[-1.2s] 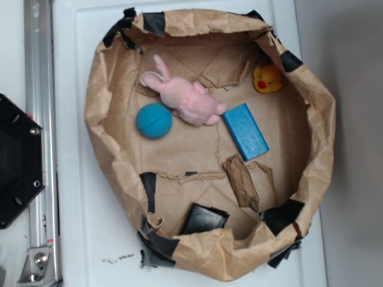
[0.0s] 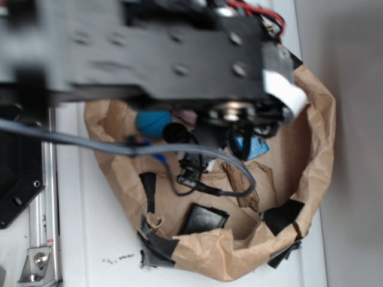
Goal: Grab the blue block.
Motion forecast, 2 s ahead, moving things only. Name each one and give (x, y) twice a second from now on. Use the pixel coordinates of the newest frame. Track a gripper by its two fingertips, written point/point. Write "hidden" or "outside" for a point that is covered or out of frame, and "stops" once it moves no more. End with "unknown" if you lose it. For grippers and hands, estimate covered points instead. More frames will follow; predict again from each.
robot's right gripper: (230, 93)/(206, 158) (248, 105)/(210, 150) (267, 121)/(227, 157) (277, 129)/(238, 161) (263, 131)/(237, 162)

